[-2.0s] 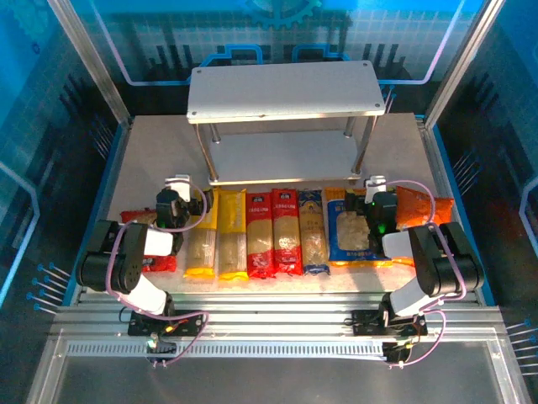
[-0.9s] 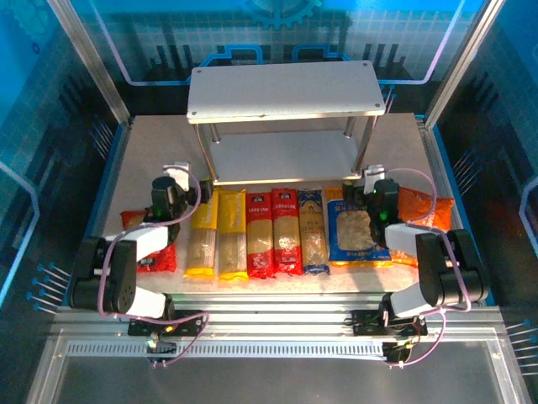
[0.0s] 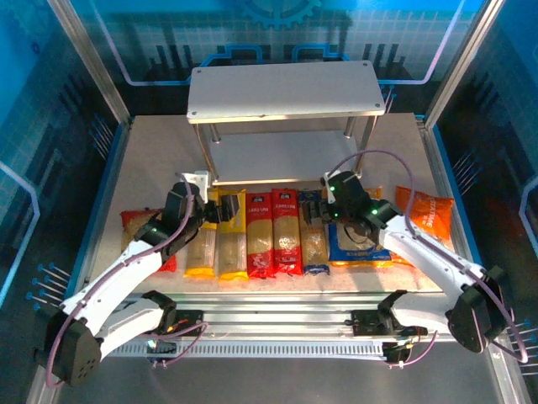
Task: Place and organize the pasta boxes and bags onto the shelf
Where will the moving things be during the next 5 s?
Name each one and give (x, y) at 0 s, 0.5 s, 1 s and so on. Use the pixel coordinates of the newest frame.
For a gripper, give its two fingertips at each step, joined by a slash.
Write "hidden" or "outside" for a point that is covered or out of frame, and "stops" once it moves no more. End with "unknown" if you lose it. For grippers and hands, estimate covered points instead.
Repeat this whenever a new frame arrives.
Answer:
dark blue spaghetti bag: (313, 231) (313, 231) (313, 231) (313, 231) (316, 230) (319, 229) (323, 210) (324, 180) (324, 162) (330, 152) (328, 149)
robot's left gripper: (207, 196)/(234, 197) (204, 206)/(231, 206) (204, 208)/(232, 208) stops
robot's right gripper: (309, 209)/(336, 203) (298, 230)/(325, 224) (300, 237)/(328, 231) (301, 240)/(328, 233) (304, 240)/(322, 236) (313, 237)/(320, 236) (320, 221)/(326, 220) (323, 182)/(328, 180) (323, 168)/(329, 166) (327, 158)/(333, 156) (323, 155)/(332, 152)

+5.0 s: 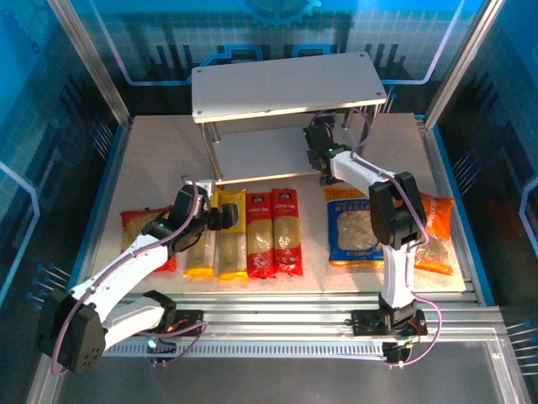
robot's right gripper: (323, 155)/(332, 152) (319, 154)/(342, 150) (326, 155)/(349, 152) (316, 202)/(325, 201) (305, 201)/(313, 201) (313, 193)/(322, 192) (301, 200)/(318, 198) (285, 232)/(311, 228) (274, 240)/(300, 236) (274, 240)/(300, 236) (283, 240)/(297, 237)

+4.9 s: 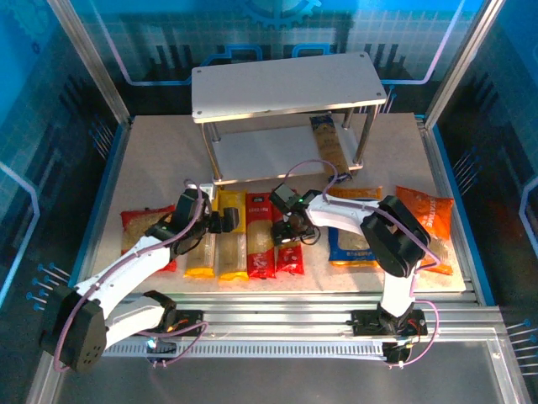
red spaghetti bag: (288, 231) (290, 227) (302, 229) (308, 206) (307, 170) (306, 159) (307, 151) stops
robot's left gripper: (206, 213)/(233, 213) (206, 213)/(233, 213) (206, 213)/(233, 214) (206, 213)/(233, 214) (206, 213)/(233, 213) (206, 212)/(233, 212) (206, 212)/(233, 212) (205, 212)/(232, 212) (205, 212)/(232, 212) (207, 215)/(234, 216) (223, 232)/(250, 235)
robot's right gripper: (280, 241)/(299, 237) (288, 237)/(293, 235) (300, 238)/(305, 236) (308, 212)/(313, 211) (306, 177)/(310, 176) (305, 166)/(310, 165) (305, 156)/(310, 155) (302, 157)/(312, 154) (298, 157)/(317, 152) (303, 154)/(330, 148) (311, 189)/(338, 185)

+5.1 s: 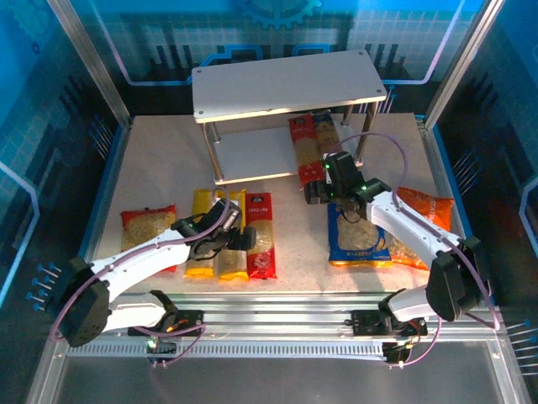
yellow spaghetti bag: (232, 235) (232, 235) (232, 235) (234, 233) (235, 231) (236, 229) (235, 225) (243, 193) (246, 170) (243, 159) (241, 154)
robot's left gripper: (223, 234)/(250, 236) (225, 239)/(253, 239) (221, 242)/(248, 242) (215, 242)/(241, 240) (220, 240)/(233, 239) (231, 239)/(240, 239) (226, 240)/(233, 240) (239, 211)/(246, 211) (239, 171)/(245, 170) (240, 158)/(245, 158) (235, 159)/(241, 159)

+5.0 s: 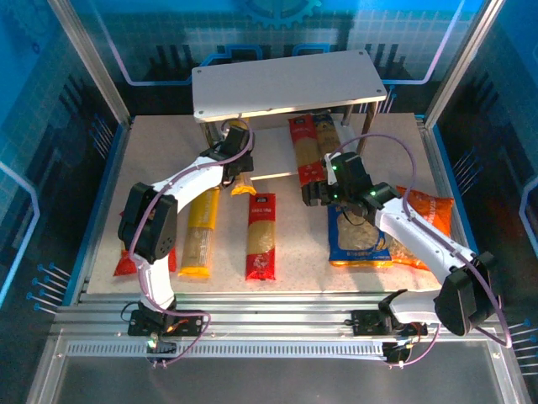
red spaghetti bag: (261, 237) (261, 237) (261, 237) (261, 237) (261, 237) (261, 237) (261, 237) (261, 237) (267, 230) (268, 230) (259, 225)
robot's left gripper: (235, 159)/(241, 159) (233, 161)/(238, 161) (233, 159)/(239, 159) (227, 157)/(241, 156) (230, 155)/(249, 154) (238, 203)/(266, 207) (242, 236)/(271, 237) (248, 243)/(276, 245) (257, 243)/(269, 244) (267, 238)/(271, 238) (256, 235)/(259, 235)
robot's right gripper: (308, 191)/(335, 186) (308, 191)/(335, 186) (308, 190)/(336, 186) (309, 190)/(336, 185) (309, 190)/(337, 185) (310, 191)/(339, 186) (313, 191)/(342, 186) (317, 191)/(346, 186) stops

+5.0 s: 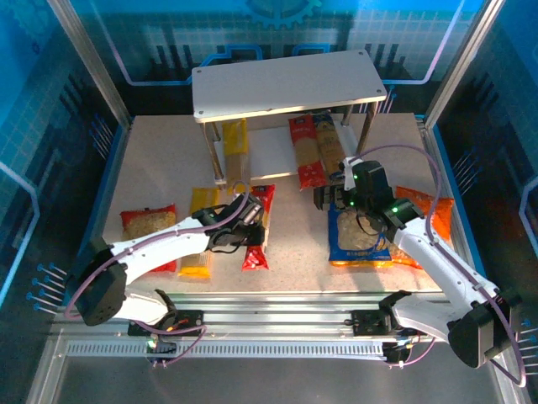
red spaghetti bag: (259, 227) (267, 197) (274, 166) (280, 153) (282, 151) (282, 150) (282, 154) stops
robot's left gripper: (256, 234)/(259, 235) (261, 201)/(265, 201) (274, 172)/(278, 172) (277, 160)/(281, 159) (279, 158)/(283, 158) (280, 157)/(284, 157) (274, 158)/(291, 156) (265, 161)/(290, 159) (257, 177)/(285, 183) (202, 221)/(233, 222) (181, 213)/(214, 208)
robot's right gripper: (319, 192)/(348, 188) (319, 192)/(348, 188) (319, 193)/(348, 189) (319, 193)/(348, 189) (321, 192)/(351, 188) (322, 192)/(351, 188) (322, 191)/(352, 187) (323, 191)/(352, 187) (322, 191)/(352, 187) (314, 195)/(342, 192) (237, 249)/(261, 238)

